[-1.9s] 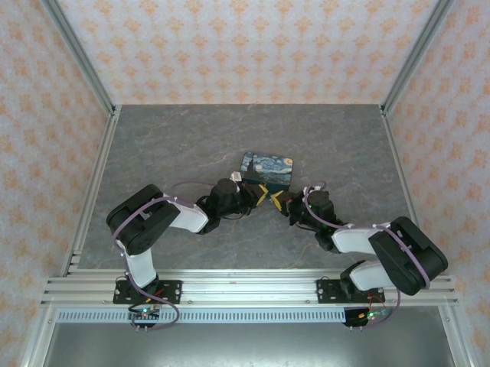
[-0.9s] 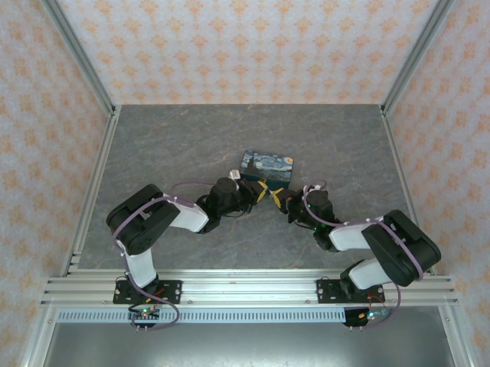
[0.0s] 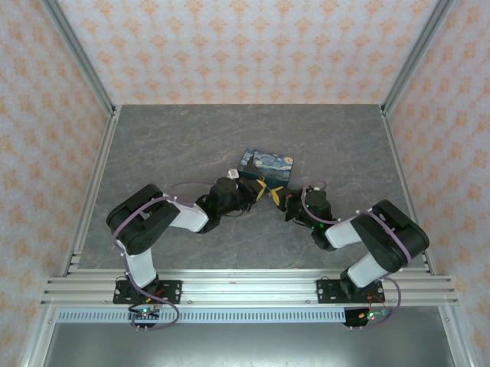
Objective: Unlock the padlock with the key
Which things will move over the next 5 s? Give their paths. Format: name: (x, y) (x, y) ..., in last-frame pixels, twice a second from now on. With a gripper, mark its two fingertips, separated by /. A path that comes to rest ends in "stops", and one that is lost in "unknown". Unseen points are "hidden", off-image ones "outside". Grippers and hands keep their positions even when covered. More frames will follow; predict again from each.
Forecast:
robot's left gripper: (264, 187)/(265, 186) (264, 187)/(264, 186) (263, 188)/(264, 187) (264, 188)/(264, 187) (260, 183)/(261, 182) (259, 184)/(260, 183) (259, 189)/(260, 189) (259, 195)/(260, 194) (262, 196)/(262, 195) stops
robot's right gripper: (273, 190)/(273, 190) (273, 188)/(273, 188) (273, 190)/(273, 190) (272, 189)/(272, 189) (266, 182)/(266, 182) (265, 183)/(265, 183) (265, 182)/(266, 189) (274, 185)/(279, 196) (270, 199)/(281, 199) (268, 204)/(279, 201) (268, 204)/(276, 202)

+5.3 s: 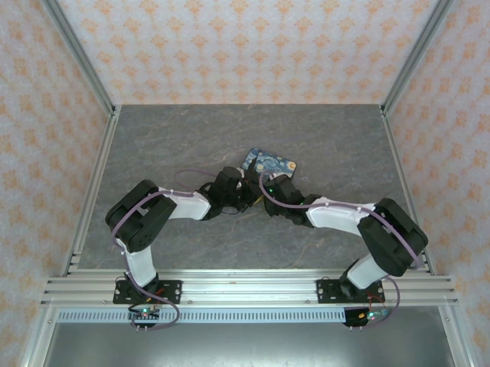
small silver key: hidden hidden (266, 198) hidden hidden hidden hidden hidden (256, 204) (251, 202) (251, 201)
robot's left gripper: (263, 195)/(264, 194) (264, 193)/(264, 192) (264, 196)/(264, 195) (265, 198)/(266, 197) (265, 199)/(266, 198) (264, 198)/(265, 197) (264, 197)/(264, 196) (264, 198)/(264, 197) (252, 210)/(260, 203) (237, 197)/(248, 187) (229, 164)/(243, 155)
robot's right gripper: (269, 201)/(275, 199) (270, 198)/(270, 198) (269, 195)/(274, 196) (269, 201)/(278, 198) (270, 206)/(277, 202) (269, 203)/(275, 200) (270, 200)/(270, 200) (267, 194)/(276, 193) (261, 191)/(269, 192) (261, 200)/(269, 202) (256, 206)/(265, 208)

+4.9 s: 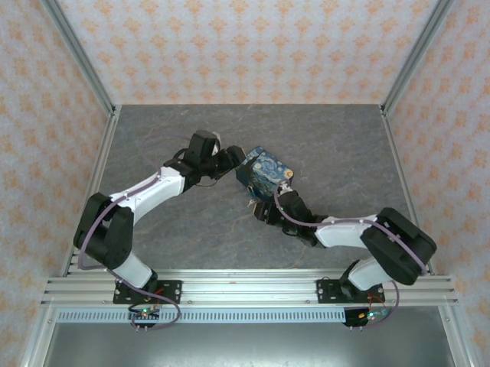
Starry Night tin box: (264, 174) (264, 165) (266, 158) stops
small blue padlock: (252, 194) (255, 188) (263, 180) stops
small silver key: (251, 202) (253, 196) (257, 188) (257, 187) stops
robot's left gripper: (230, 167)/(243, 157) (223, 165)/(239, 158) (228, 155)/(244, 150) (225, 155)/(242, 150) (225, 153)/(241, 147) (227, 149)/(243, 143) (226, 154)/(241, 149) (221, 153)/(238, 149) (224, 157)/(241, 154) (230, 157)/(247, 155) (232, 157)/(248, 155)
robot's right gripper: (256, 208)/(265, 210) (268, 179)/(277, 183) (271, 179)/(279, 183) (261, 184)/(268, 187) (259, 181)/(265, 184) (263, 184)/(263, 184) (273, 188)/(274, 189) (264, 181)/(270, 185) (259, 180)/(266, 183) stops

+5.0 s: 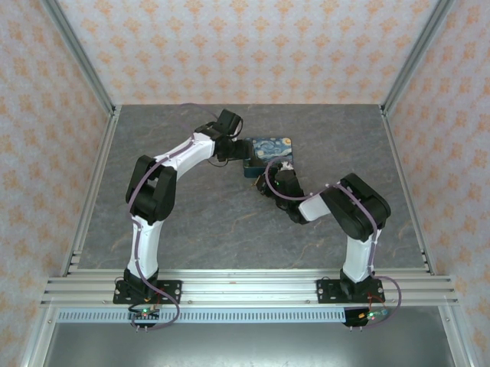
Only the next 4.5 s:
Starry Night tin box: (268, 158) (268, 158) (269, 157) (272, 156) (274, 155) (274, 154) (273, 153) (274, 153) stops
small blue padlock: (263, 179) (264, 179) (267, 179) (274, 174) (278, 172) (279, 170) (281, 168) (282, 167) (286, 166) (289, 164)
small silver key: (256, 183) (256, 183) (258, 183) (268, 180) (268, 180) (270, 178) (273, 176) (275, 176) (279, 174) (283, 171)
robot's left gripper: (232, 157)/(248, 155) (233, 156)/(248, 154) (235, 159)/(250, 157) (238, 160)/(252, 158) (240, 161)/(253, 158) (241, 161)/(254, 158) (242, 160)/(254, 158) (242, 160)/(255, 158) (245, 160)/(257, 158) (246, 159)/(257, 157)
robot's right gripper: (259, 180)/(264, 181) (263, 179)/(263, 179) (270, 181)/(270, 181) (274, 177)/(274, 177) (279, 174)/(279, 174) (280, 172)/(280, 172) (282, 171)/(282, 171) (283, 172)/(283, 172) (287, 169)/(287, 169) (291, 165)/(291, 165)

